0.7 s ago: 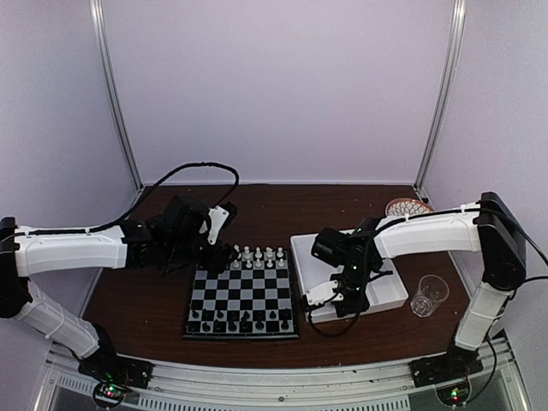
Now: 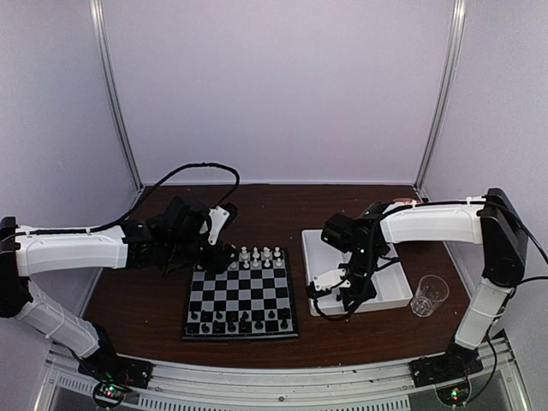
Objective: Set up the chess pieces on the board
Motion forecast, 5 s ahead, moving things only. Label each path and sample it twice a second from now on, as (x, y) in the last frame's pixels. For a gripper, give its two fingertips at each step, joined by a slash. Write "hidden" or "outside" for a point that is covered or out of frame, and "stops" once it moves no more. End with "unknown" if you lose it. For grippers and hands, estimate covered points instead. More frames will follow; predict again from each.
black chess pawn: hidden hidden hidden hidden (334, 276) (326, 254) (319, 250) (318, 250) (319, 250) (316, 251) (290, 273)
robot's left gripper: (222, 245)/(237, 255) (222, 245)/(237, 255) (221, 248)/(236, 258) (223, 248)/(238, 258) (252, 247)/(264, 253) (291, 250)/(301, 253) (308, 250)/(316, 252) (313, 252)/(318, 253) (317, 250)/(320, 251) (317, 252)/(318, 252) (285, 266)/(286, 267)
robot's right gripper: (347, 310)/(345, 305) (344, 291)/(340, 281) (344, 297)/(340, 285) (341, 294)/(339, 289) (341, 277)/(340, 272) (327, 255)/(328, 250) (322, 255)/(323, 250) (321, 254)/(322, 249) (321, 254)/(322, 249) (323, 257)/(324, 248) (362, 255)/(363, 245)

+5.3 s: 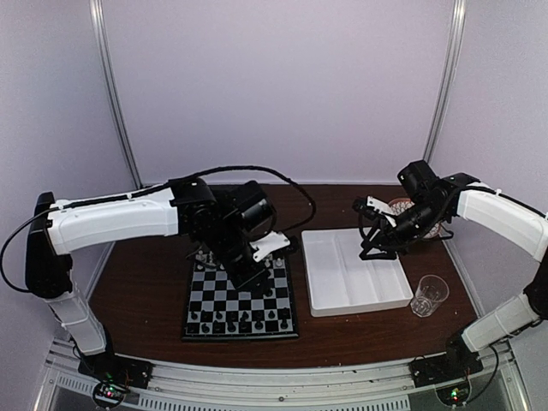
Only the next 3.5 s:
black chess pawn: (268, 292) hidden hidden hidden hidden hidden hidden (259, 315)
robot's left gripper: (263, 291)/(264, 292) (263, 324)/(264, 326) (268, 322)/(269, 324) (272, 319)/(273, 321) (271, 325)/(271, 327) (268, 324)/(269, 326) (268, 320)/(272, 329) (220, 227)/(231, 239)
robot's right gripper: (361, 257)/(363, 246) (360, 258)/(362, 247) (361, 259)/(362, 248) (361, 259)/(362, 248) (361, 259)/(362, 248) (360, 260)/(361, 249) (360, 260)/(361, 249) (364, 238)/(374, 217)

